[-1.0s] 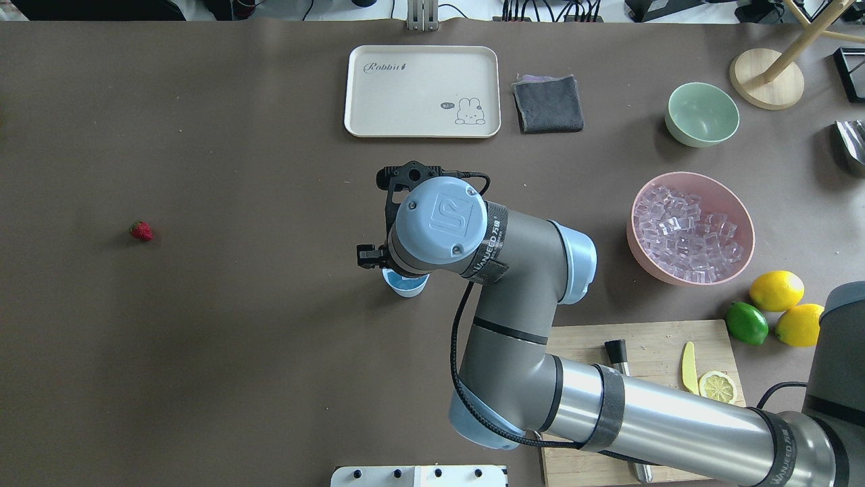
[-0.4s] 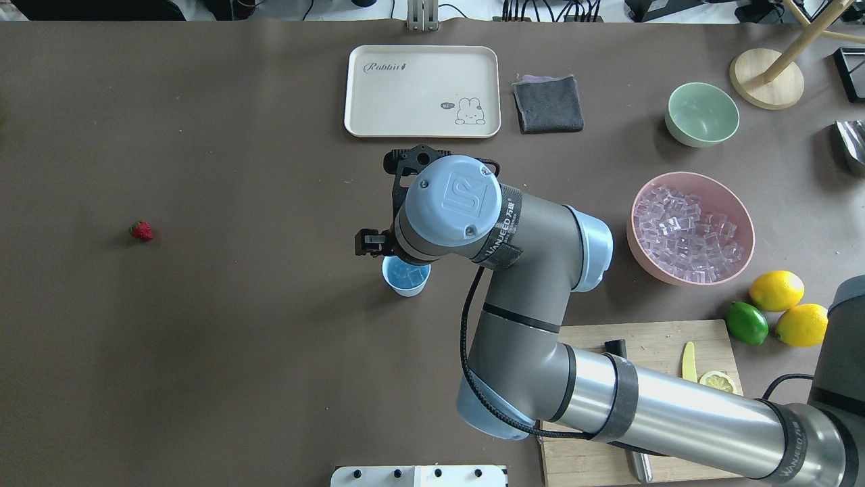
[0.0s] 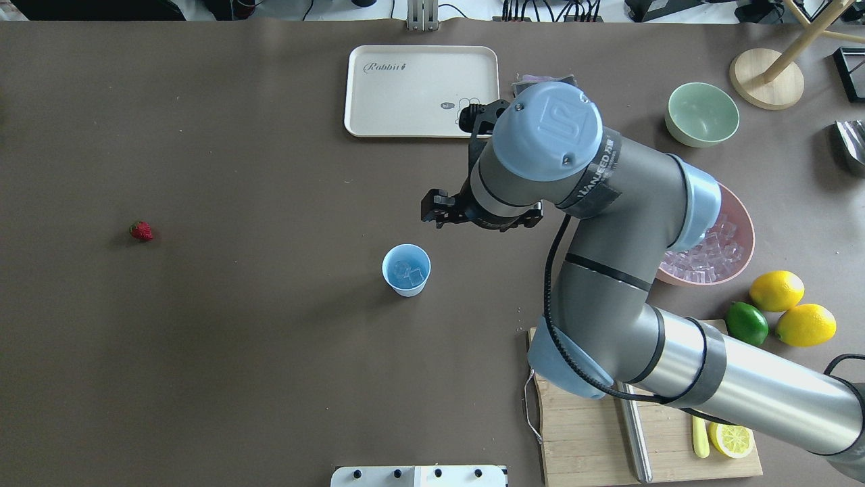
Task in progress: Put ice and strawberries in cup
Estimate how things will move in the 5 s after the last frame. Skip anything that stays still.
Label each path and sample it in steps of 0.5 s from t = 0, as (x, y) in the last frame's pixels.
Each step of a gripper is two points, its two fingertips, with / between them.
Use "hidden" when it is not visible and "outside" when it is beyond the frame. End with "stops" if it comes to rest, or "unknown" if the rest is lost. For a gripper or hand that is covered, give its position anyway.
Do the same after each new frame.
red strawberry: (142, 231) (142, 231) (142, 231) (142, 231) (142, 231) (142, 231) (152, 225) (176, 196) (315, 210) (391, 254) (411, 266)
left gripper: outside (72, 139)/(70, 150) (110, 164)/(109, 175) (151, 198)/(150, 210) (160, 214)/(159, 226) (154, 221)/(153, 234) (160, 217)/(159, 229) (184, 187)/(181, 199) (326, 198)/(322, 211) (401, 243)/(397, 256) (422, 255)/(416, 269)
right gripper: (426, 200)/(424, 219) (514, 175)/(517, 195) (585, 162)/(589, 182) (606, 161)/(610, 182) (610, 161)/(614, 182) (610, 161)/(614, 181) (610, 161)/(614, 181) (611, 161)/(615, 181) (614, 160)/(618, 181) (619, 154)/(622, 176) (620, 153)/(623, 174)

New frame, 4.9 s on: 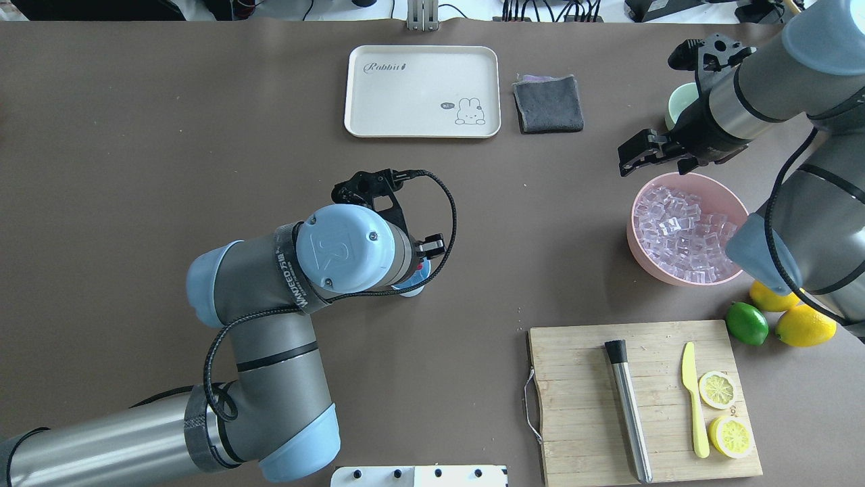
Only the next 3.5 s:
left gripper: (422, 256)/(416, 269) (422, 248)/(416, 267) (364, 166)/(361, 183) (233, 96)/(230, 111) (63, 98)/(61, 111) outside outside outside
right gripper: (620, 153)/(623, 174) (620, 152)/(623, 173) (642, 138)/(642, 161) (732, 132)/(728, 152) (818, 127)/(822, 149) outside outside outside

